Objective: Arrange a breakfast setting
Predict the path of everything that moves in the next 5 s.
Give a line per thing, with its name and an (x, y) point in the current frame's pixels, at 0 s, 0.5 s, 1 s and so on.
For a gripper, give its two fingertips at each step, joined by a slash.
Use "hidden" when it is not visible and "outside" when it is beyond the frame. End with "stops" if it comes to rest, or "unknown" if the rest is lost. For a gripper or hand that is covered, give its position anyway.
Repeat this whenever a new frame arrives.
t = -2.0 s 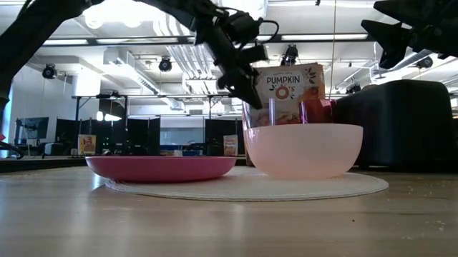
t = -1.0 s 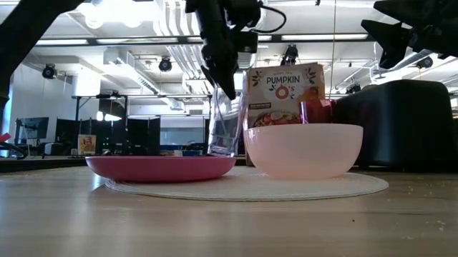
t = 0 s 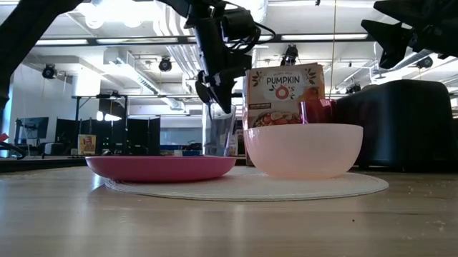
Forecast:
robot's left gripper: (227, 111)/(228, 111) (226, 115)/(227, 115) (225, 108)/(227, 109) (224, 89)/(227, 89) (197, 66)/(198, 65) (179, 62)/(181, 59) (171, 79)/(174, 76) (180, 75)/(183, 72) (179, 75)/(182, 73) stops
robot's right gripper: (374, 11)/(363, 25) (374, 11)/(363, 25) (374, 11)/(363, 25) (374, 11)/(363, 25) (374, 11)/(363, 25) (372, 17)/(361, 31) (375, 8)/(363, 23) (367, 10)/(361, 26) (340, 23)/(342, 33) (325, 31)/(331, 33) (299, 39)/(306, 40)

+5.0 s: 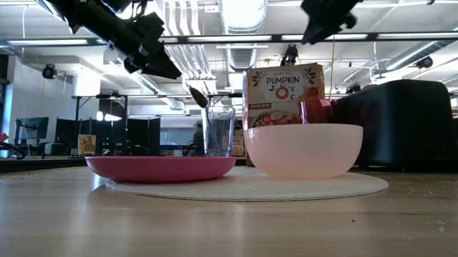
Pumpkin O's cereal box: (284, 116) (284, 116) (284, 116) (284, 116) (284, 115) (283, 114) (269, 115) (256, 116) (238, 112) (222, 108) (221, 108)
robot's right gripper: (299, 39)/(306, 40) (280, 53)/(285, 53) (273, 60)/(279, 60) (271, 76)/(276, 76) (276, 78)/(277, 78) (271, 77)/(271, 77) (258, 80)/(258, 80) (247, 87)/(247, 87) (229, 77)/(229, 77) (220, 70)/(220, 70) (220, 72)/(220, 72)

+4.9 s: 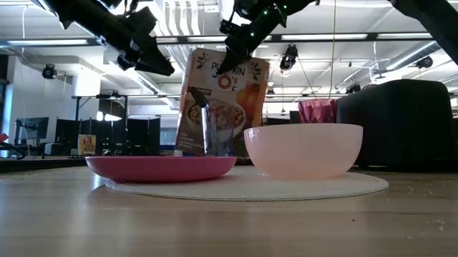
Pumpkin O's cereal box: (221, 107) (223, 112) (225, 114) (224, 115) (223, 115) (223, 115) (223, 115) (223, 115) (218, 114) (214, 114) (201, 115)
robot's left gripper: (171, 74)/(174, 72) (171, 74)/(174, 72) (171, 74)/(174, 72) (171, 74)/(174, 72) (176, 41)/(178, 40) (193, 39)/(193, 40) (203, 63)/(204, 64) (199, 71)/(199, 71) (199, 78)/(199, 78) (188, 82)/(188, 82) (180, 82)/(180, 82)
robot's right gripper: (219, 69)/(219, 69) (219, 75)/(219, 75) (219, 75)/(219, 75) (218, 75)/(219, 74) (221, 64)/(222, 64) (226, 68)/(228, 68) (226, 68)/(227, 67) (226, 68)/(227, 67) (226, 68)/(227, 67) (225, 52)/(226, 51) (228, 41)/(229, 41)

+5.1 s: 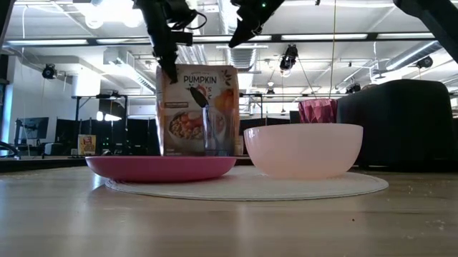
Pumpkin O's cereal box: (198, 116) (163, 113) (138, 110) stops
robot's left gripper: (175, 82)/(175, 82) (148, 68)/(148, 68) (122, 55)/(122, 55) (128, 58)/(128, 58) (130, 61)/(131, 61) (129, 60)/(131, 60) (128, 53)/(130, 52) (134, 49)/(136, 49) (141, 47)/(143, 46) (145, 60)/(147, 60) (147, 57)/(149, 57)
robot's right gripper: (229, 43)/(230, 43) (232, 47)/(233, 47) (235, 51)/(236, 51) (235, 54)/(236, 54) stops

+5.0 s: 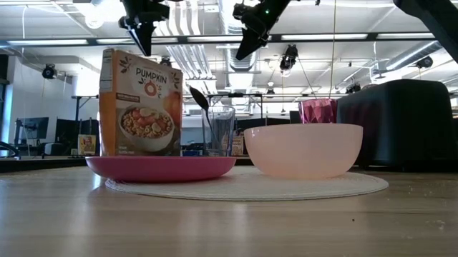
Pumpkin O's cereal box: (140, 111) (140, 111) (141, 111) (137, 109) (118, 105) (114, 104) stops
robot's left gripper: (147, 57)/(149, 57) (145, 60)/(146, 60) (146, 68)/(147, 68) (133, 78)/(133, 78) (118, 52)/(118, 52) (119, 45)/(119, 45) (140, 40)/(140, 40) (177, 6)/(177, 6) (190, 29)/(190, 29) stops
robot's right gripper: (236, 56)/(237, 57) (237, 56)/(237, 57) (239, 58)/(240, 59) (241, 60)/(241, 60) (241, 60)/(241, 60) (240, 59)/(241, 60) (245, 63)/(246, 64) (270, 82)/(271, 84) (297, 94)/(299, 95) (313, 103)/(316, 104) (309, 114)/(313, 115)

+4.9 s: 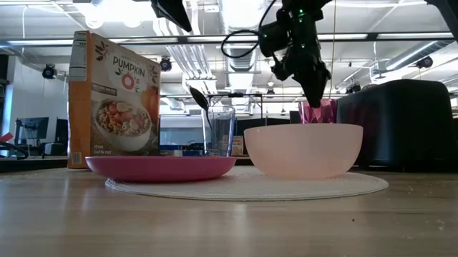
pink faceted cup: (318, 132) (318, 132) (306, 124) (295, 116) (288, 117) (283, 123) (279, 128) stops
robot's right gripper: (309, 111)/(312, 111) (311, 117)/(312, 117) (307, 111)/(307, 111) (295, 94)/(295, 95) (285, 98)/(284, 98) (283, 108)/(283, 108) (282, 107)/(279, 107) (271, 88)/(269, 89) (275, 55)/(274, 57) (300, 47)/(300, 50) (317, 56)/(317, 59)

